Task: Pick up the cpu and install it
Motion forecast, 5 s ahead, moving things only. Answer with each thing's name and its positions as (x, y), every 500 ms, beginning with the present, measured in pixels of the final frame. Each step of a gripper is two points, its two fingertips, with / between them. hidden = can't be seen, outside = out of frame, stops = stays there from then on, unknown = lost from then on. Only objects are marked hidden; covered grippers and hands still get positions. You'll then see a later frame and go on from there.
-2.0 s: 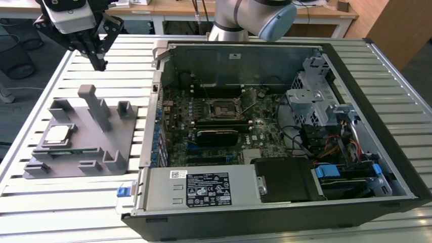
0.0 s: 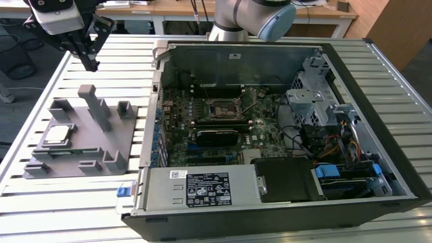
gripper: (97, 73)/(97, 73) (92, 73)/(91, 73) (86, 73)/(86, 73) (78, 74)/(78, 74) (70, 74)/(70, 74) (65, 74)/(65, 74) (59, 75)/(59, 75) (54, 75)/(53, 75) (47, 76)/(47, 76) (41, 80)/(41, 80) (34, 81)/(34, 81)

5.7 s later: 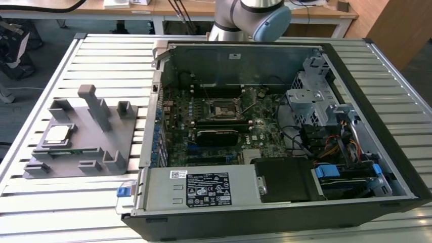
gripper: (24, 81)/(24, 81) (21, 82)/(21, 82) (21, 83)/(21, 83) (21, 83)/(21, 83) (21, 83)/(21, 83) (22, 84)/(22, 84) (23, 85)/(22, 85) (28, 86)/(18, 86) (34, 88)/(13, 87) (37, 90)/(9, 89) (38, 92)/(10, 92)

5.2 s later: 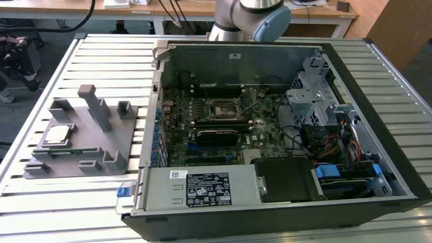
gripper: (38, 92)/(11, 92) (39, 93)/(11, 93) (39, 94)/(12, 94) (40, 95)/(13, 94) (41, 96)/(14, 96) (41, 97)/(14, 97) (42, 100)/(16, 100) (45, 105)/(19, 104) (46, 106)/(20, 106) stops

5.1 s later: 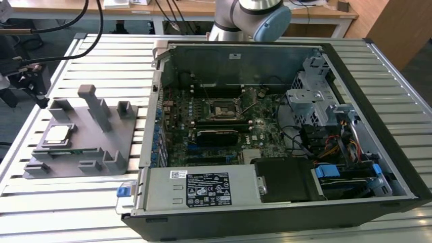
gripper: (47, 109)/(21, 108) (47, 110)/(22, 109) (48, 111)/(22, 111) (48, 112)/(23, 112) (49, 114)/(24, 113) (49, 115)/(24, 115) (50, 116)/(25, 116) (51, 117)/(26, 117) stops

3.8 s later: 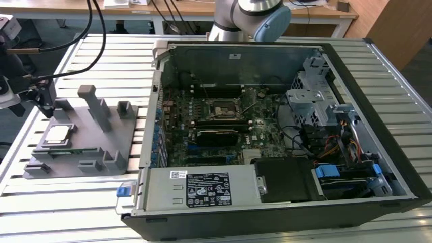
gripper: (52, 118)/(27, 117) (52, 118)/(28, 118) (53, 118)/(29, 118) (55, 119)/(27, 119) (57, 121)/(29, 121) (59, 122)/(31, 123) (60, 123)/(33, 124) stops

